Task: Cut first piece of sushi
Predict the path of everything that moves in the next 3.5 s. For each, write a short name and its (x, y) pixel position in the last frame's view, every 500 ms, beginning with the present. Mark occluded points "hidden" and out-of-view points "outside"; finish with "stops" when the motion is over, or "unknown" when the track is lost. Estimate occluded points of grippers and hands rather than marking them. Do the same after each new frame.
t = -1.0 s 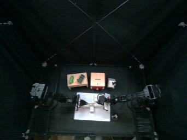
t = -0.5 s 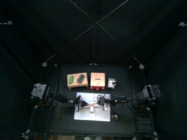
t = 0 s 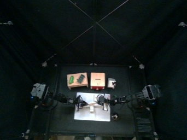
white sushi piece: (92, 105) (92, 105) (92, 105) (92, 105) (92, 105) (92, 104) (91, 100) (90, 98)

